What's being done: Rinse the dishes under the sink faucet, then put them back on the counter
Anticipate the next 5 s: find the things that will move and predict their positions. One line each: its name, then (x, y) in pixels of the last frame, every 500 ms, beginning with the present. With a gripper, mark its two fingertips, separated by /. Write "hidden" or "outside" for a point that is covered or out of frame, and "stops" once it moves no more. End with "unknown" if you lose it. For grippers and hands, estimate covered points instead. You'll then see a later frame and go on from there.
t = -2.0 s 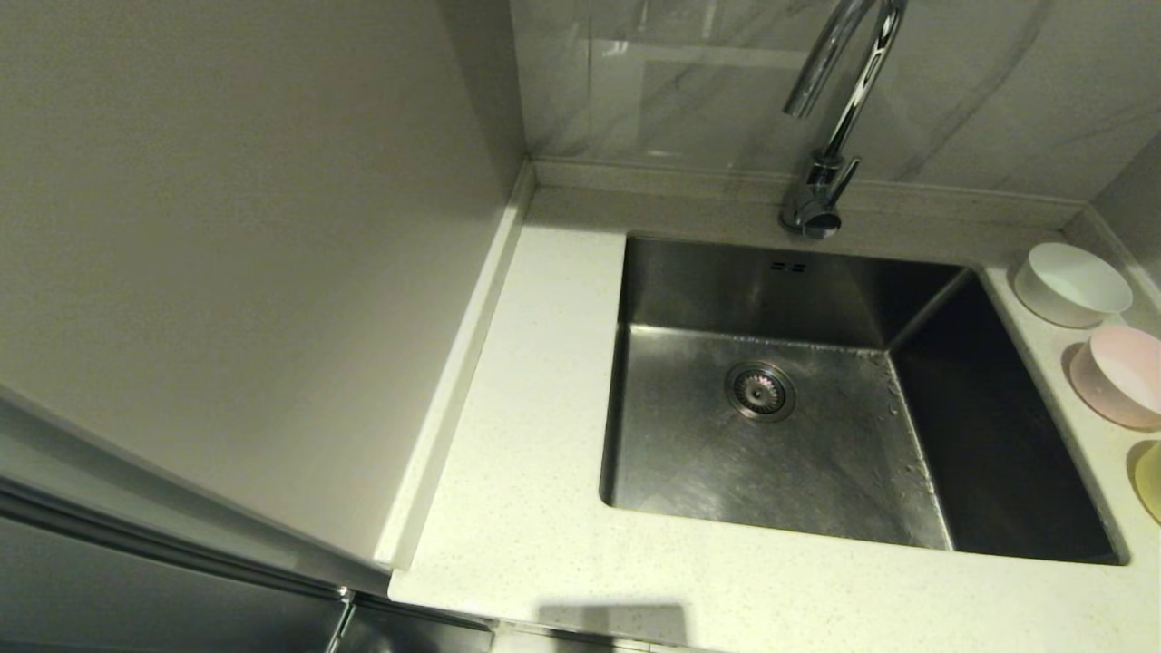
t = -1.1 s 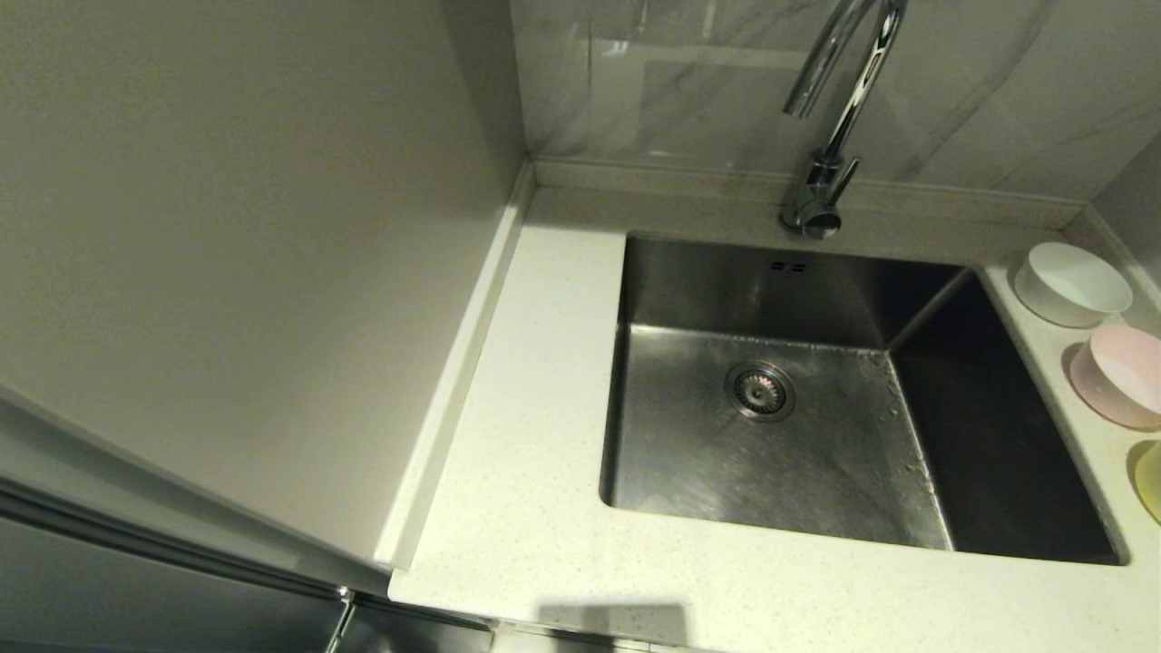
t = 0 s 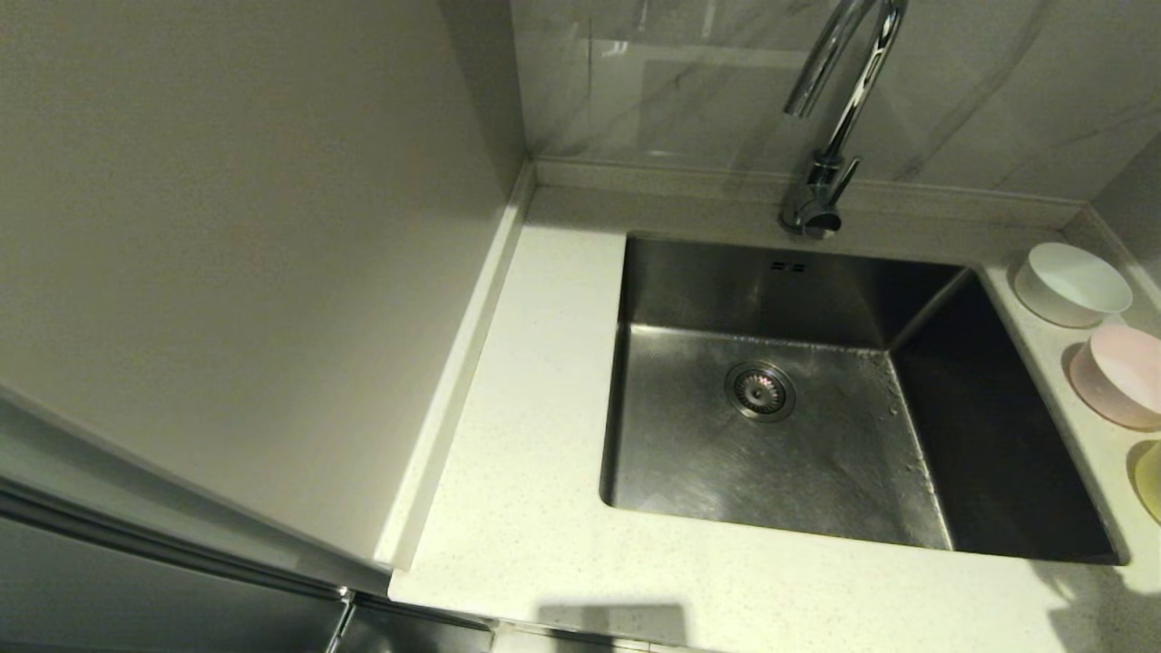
yellow bowl: (1150, 481) (1150, 481) (1150, 481) (1150, 481) (1150, 481) (1150, 481) (1151, 482) (1154, 486) hidden (1109, 532) (1003, 410)
robot's right gripper: outside outside outside outside (1159, 457)/outside (1130, 456)/outside (1149, 466)/outside outside outside (1106, 544)/(1108, 543) (959, 389)/(961, 388)

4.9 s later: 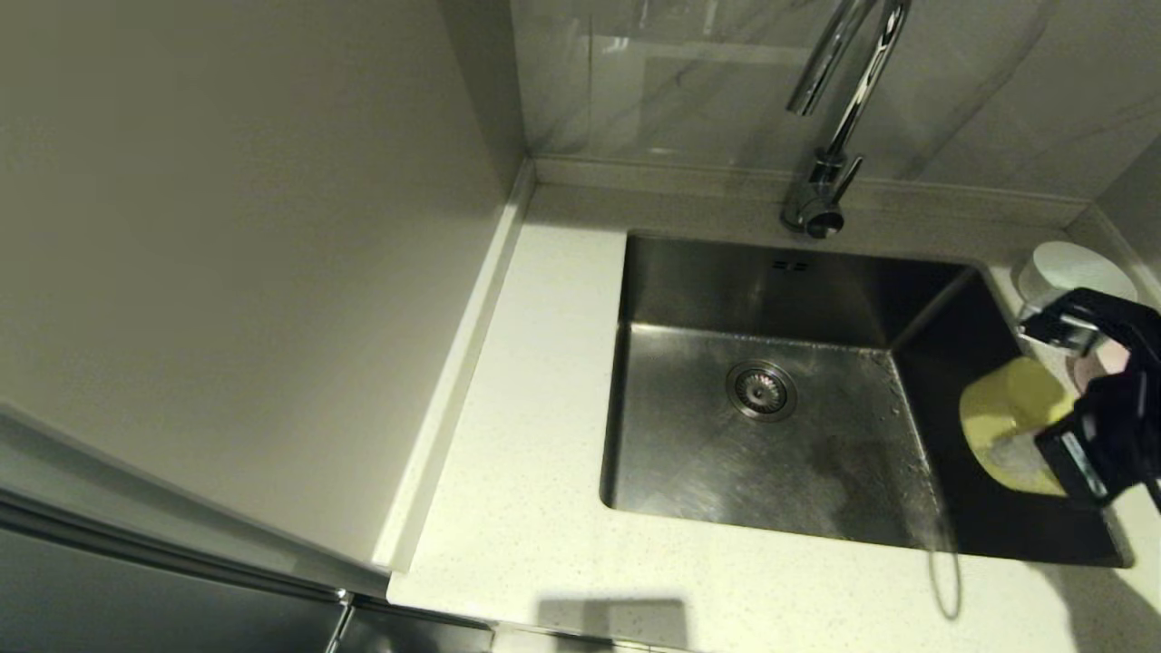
yellow bowl: (1027, 426) (937, 365) (865, 375) (799, 389) (787, 394) (778, 397) stops
robot's right gripper: (1000, 430)/(1002, 429) (907, 356)/(909, 356) (843, 377)/(844, 376) (781, 394)/(782, 392) (771, 411)/(771, 410) (764, 413)/(781, 393) (789, 374)/(824, 337) (944, 388)/(1014, 356) (1101, 421)/outside (1153, 384)/(1156, 383) outside

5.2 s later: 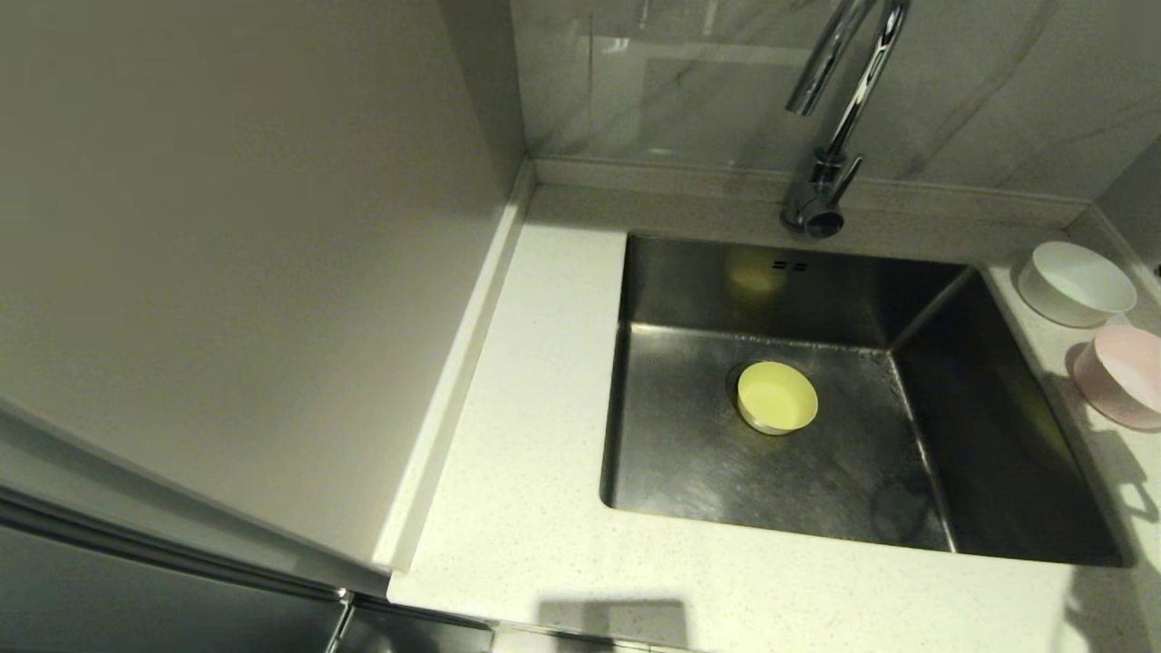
pink bowl: (1125, 377) (1125, 377) (1125, 377) (1125, 377) (1127, 367) (1131, 351) (1072, 346) (963, 377) (927, 417) (916, 443) (902, 447)
robot's right gripper: outside (1126, 360)/outside (1069, 353)/(1151, 348) (1050, 340)/(1140, 338) (1092, 343)/(1107, 343) (1105, 335)/(1107, 335) (1002, 312)/(1004, 312) (899, 367)/(901, 366) (882, 409)/(884, 408) (875, 431)/(876, 431) (860, 436)/(861, 435)

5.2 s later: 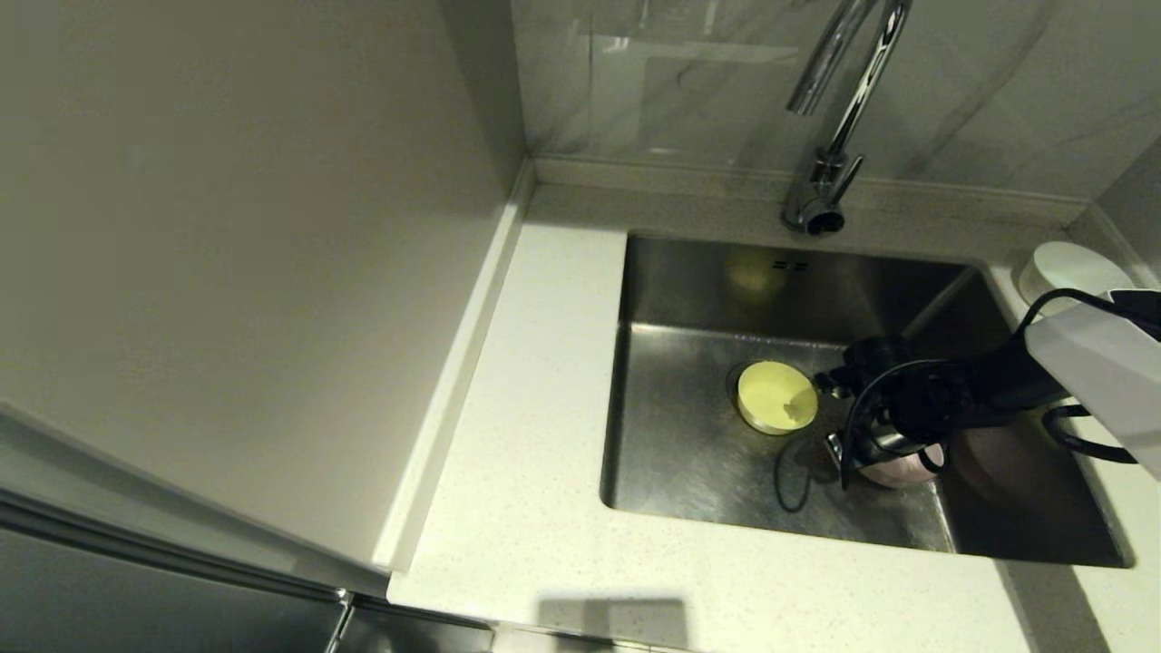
robot's right gripper: (856, 432)/(858, 432) (851, 425)/(870, 418) (849, 417)/(896, 402) (881, 392)/(946, 374) (972, 339)/(1069, 316) (1115, 341)/outside outside outside (1090, 243)/(1141, 241) (1032, 239)/(1102, 241) (1015, 259)/(1089, 258)

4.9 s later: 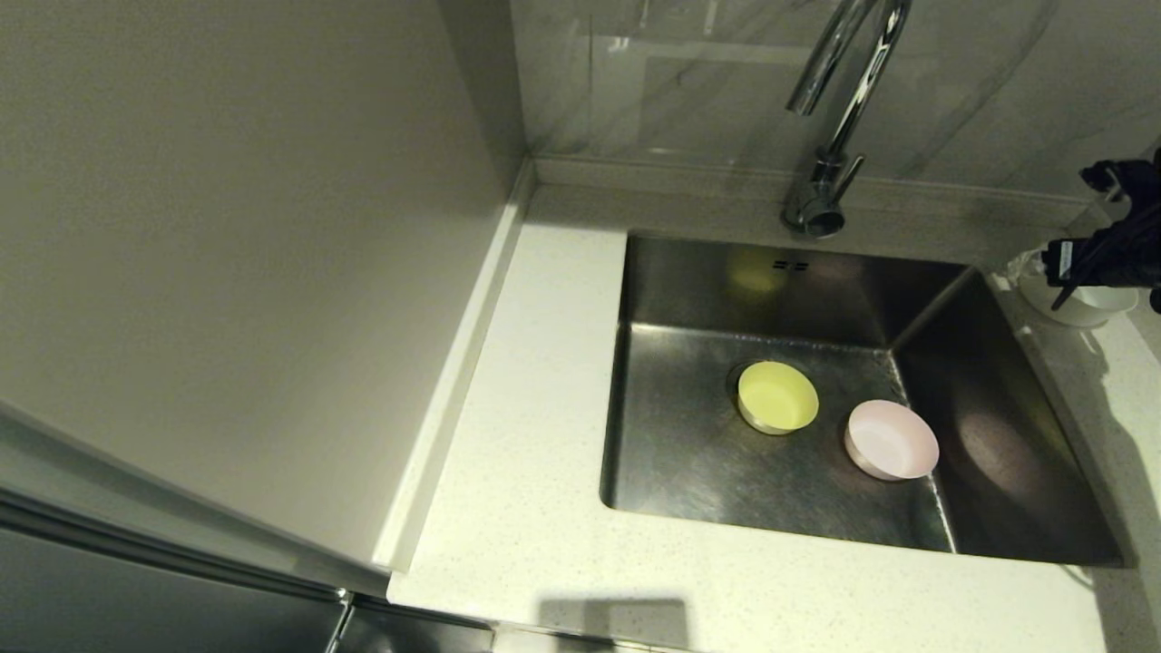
pale blue-white bowl: (1076, 285) (1079, 285) (1092, 280) (1051, 289) (913, 353) (813, 397) (755, 416) (731, 406) (718, 402) stops
robot's right gripper: (1020, 253)/(1094, 252) (1024, 264)/(1073, 264) (1054, 253)/(1056, 253) (1006, 267)/(1008, 267) (869, 326)/(871, 326) (767, 372)/(769, 371) (718, 393)/(720, 392) (694, 370)/(695, 370) (685, 374)/(686, 373) (685, 382)/(686, 382) (677, 379)/(704, 363)

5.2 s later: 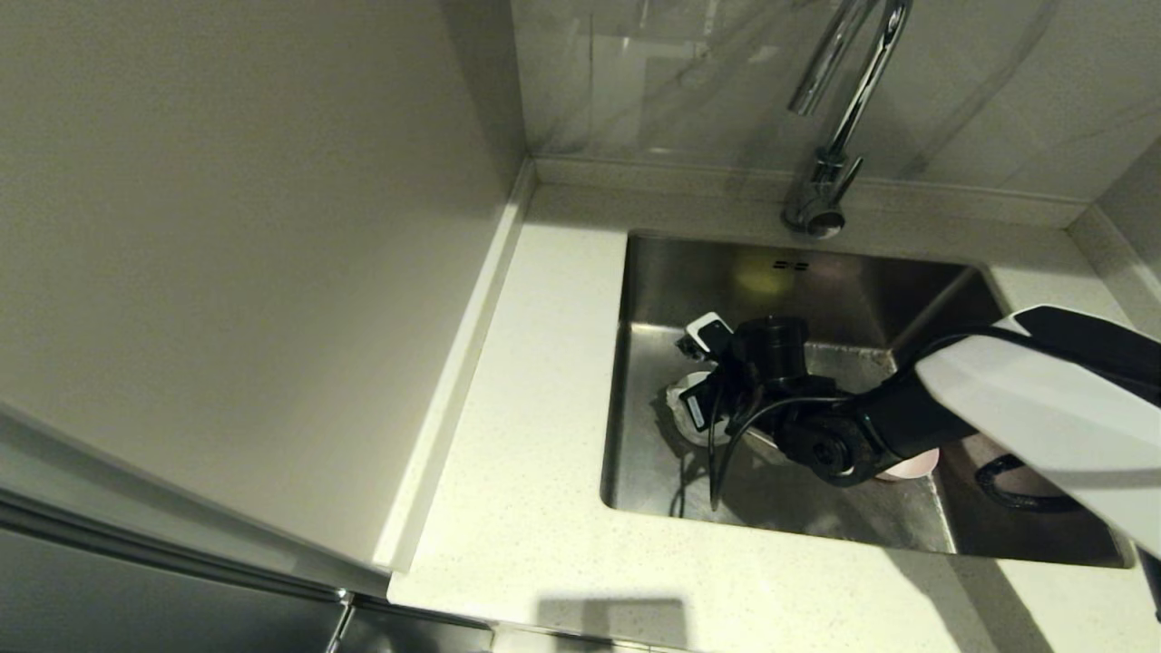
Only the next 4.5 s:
robot's right gripper: (680, 368)/(717, 347) (753, 358)/(804, 329) (913, 348)/(925, 343) (1011, 313)/(1013, 313) (983, 52)/(984, 52) outside outside outside outside outside

